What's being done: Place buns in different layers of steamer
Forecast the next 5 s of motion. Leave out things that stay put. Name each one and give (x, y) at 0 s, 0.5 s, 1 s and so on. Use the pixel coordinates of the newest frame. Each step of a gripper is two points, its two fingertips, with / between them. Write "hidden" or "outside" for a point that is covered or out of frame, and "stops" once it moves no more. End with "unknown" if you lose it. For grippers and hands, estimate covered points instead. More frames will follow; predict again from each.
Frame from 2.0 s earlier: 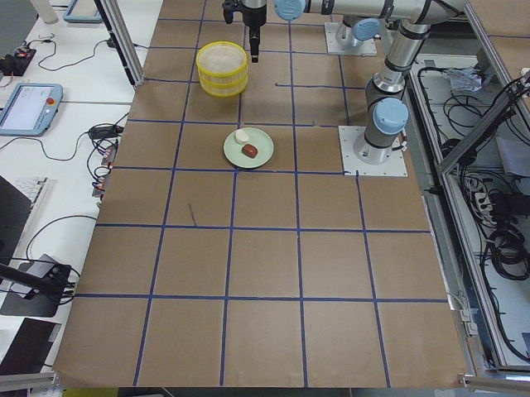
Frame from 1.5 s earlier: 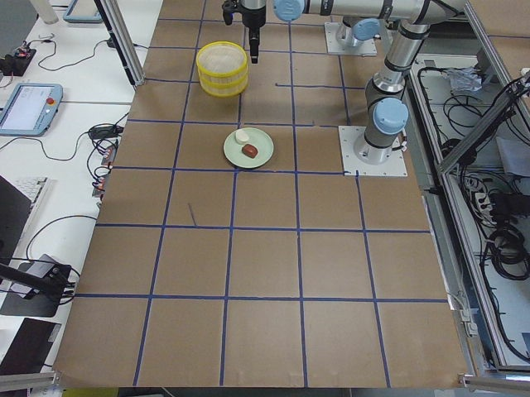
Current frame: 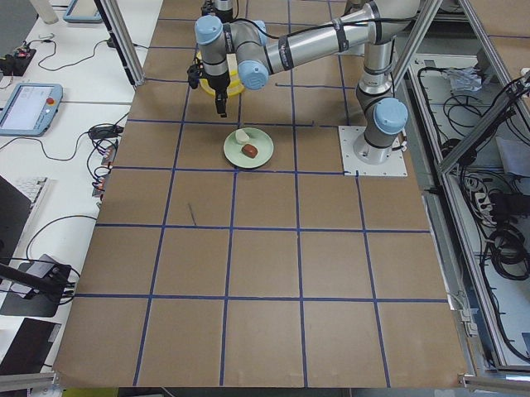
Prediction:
yellow steamer layer: (222, 62) (224, 54) (226, 47) (231, 32) (236, 15) (240, 4) stops
robot's left gripper: (224, 118)/(225, 100) (223, 122)/(225, 104) (226, 132)/(230, 115) (234, 139)/(241, 123) (242, 145)/(249, 129) (244, 141)/(246, 135) (235, 127)/(236, 125) (230, 84)/(230, 82) (230, 68)/(229, 62) (230, 77)/(227, 63) (225, 84)/(224, 68)
robot's right gripper: (226, 51)/(226, 44) (226, 48)/(226, 46) (228, 36)/(228, 35) (233, 7)/(233, 6) outside outside outside outside stops

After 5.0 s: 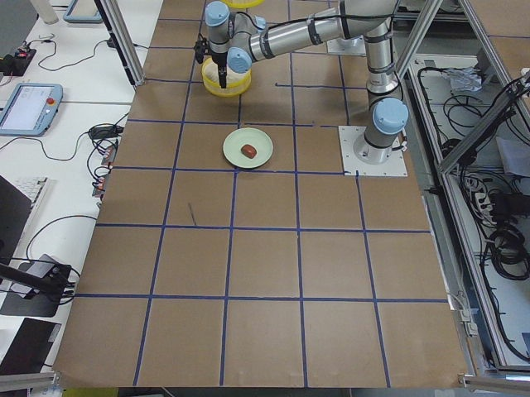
yellow steamer layer: (242, 1) (237, 16) (232, 32) (228, 47) (227, 50) (227, 52) (226, 56) (226, 60) stops
brown bun: (249, 151) (249, 151) (249, 151) (249, 151) (248, 148) (246, 143) (241, 128) (235, 112) (232, 101) (232, 98) (231, 85)
robot's left gripper: (224, 87)/(224, 71) (223, 128)/(225, 111) (234, 152)/(238, 134) (246, 155)/(249, 139) (248, 152)/(250, 145) (245, 144)/(245, 142) (236, 126)/(237, 124) (232, 106)/(232, 104) (232, 102)/(232, 100) (232, 99)/(232, 97) (231, 93)/(231, 91)
robot's right gripper: outside outside (232, 23)/(232, 22) (233, 33)/(234, 32) (234, 36)/(234, 35) (233, 39)/(233, 38) (231, 42)/(232, 41) (232, 45)/(233, 44) stops

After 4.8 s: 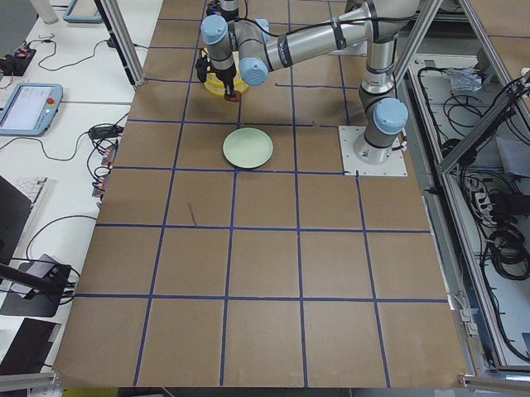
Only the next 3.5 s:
brown bun: (233, 97) (229, 72) (226, 49) hidden hidden hidden (234, 63) (234, 63)
robot's left gripper: (233, 97)/(233, 95) (228, 78)/(227, 76) (226, 50)/(226, 49) (226, 54)/(226, 52) (226, 62)/(223, 51) (220, 64)/(217, 45) (236, 68)/(234, 50) (250, 68)/(249, 51)
robot's right gripper: (232, 48)/(233, 47) (229, 46)/(232, 39) (235, 13)/(237, 2) outside outside outside outside outside

